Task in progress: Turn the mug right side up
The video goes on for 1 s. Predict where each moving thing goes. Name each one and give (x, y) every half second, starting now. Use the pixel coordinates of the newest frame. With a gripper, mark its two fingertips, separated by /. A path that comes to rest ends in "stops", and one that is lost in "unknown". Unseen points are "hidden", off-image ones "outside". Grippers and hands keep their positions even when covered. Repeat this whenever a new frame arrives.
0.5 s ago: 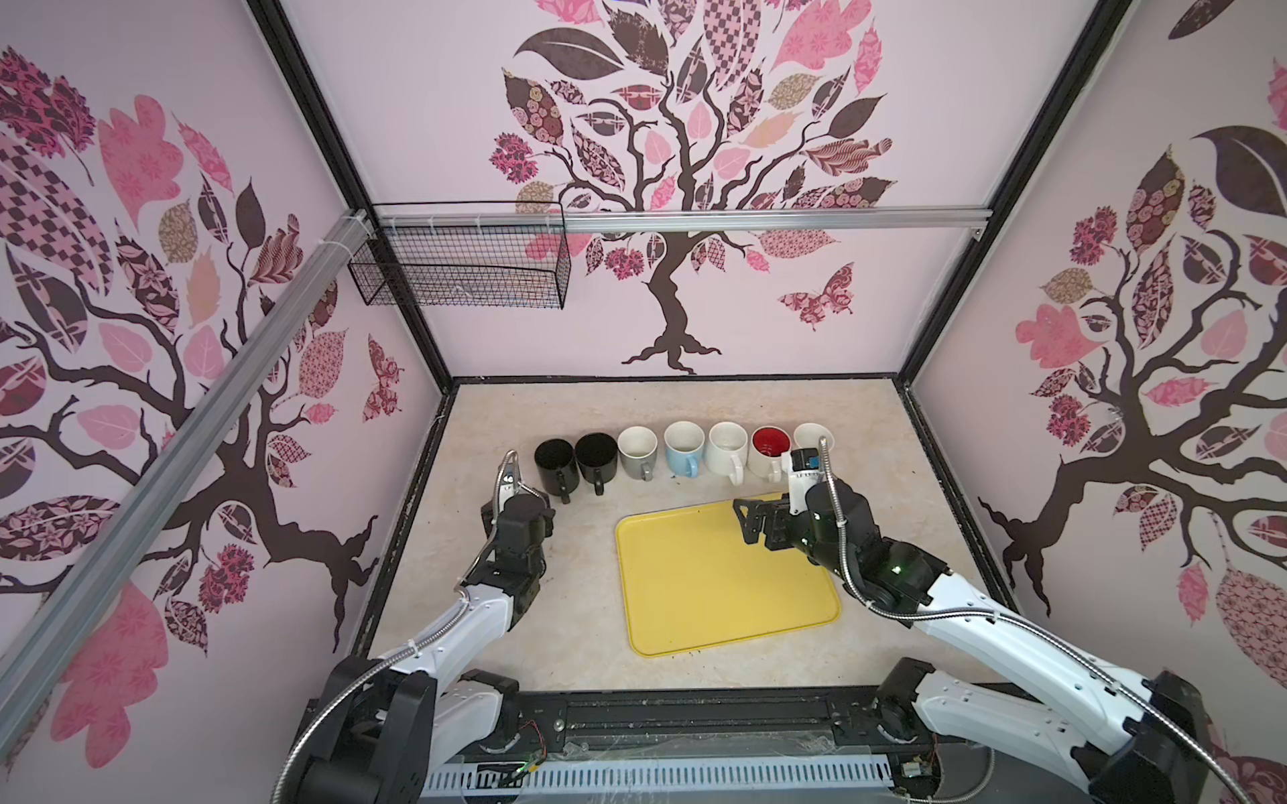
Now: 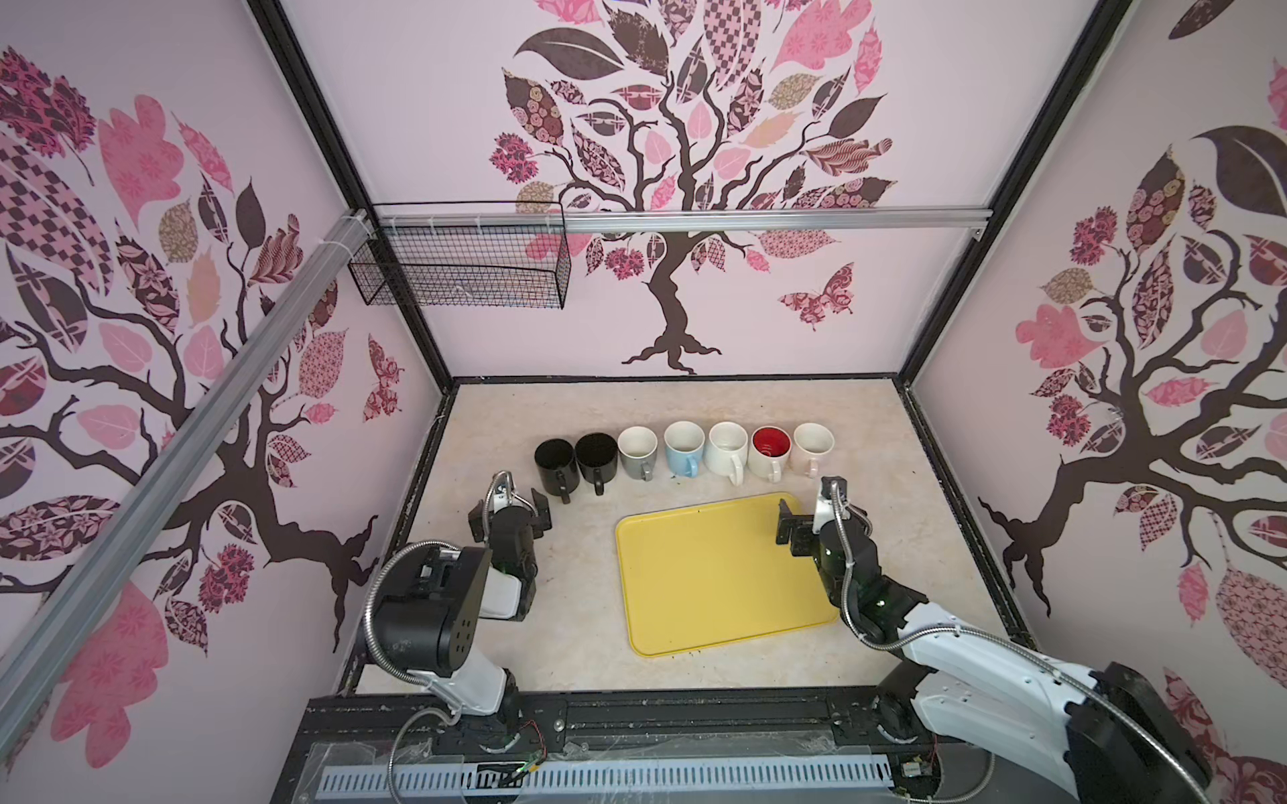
right gripper: (782, 500)/(845, 498) (833, 482)/(893, 490) (824, 478)/(885, 488)

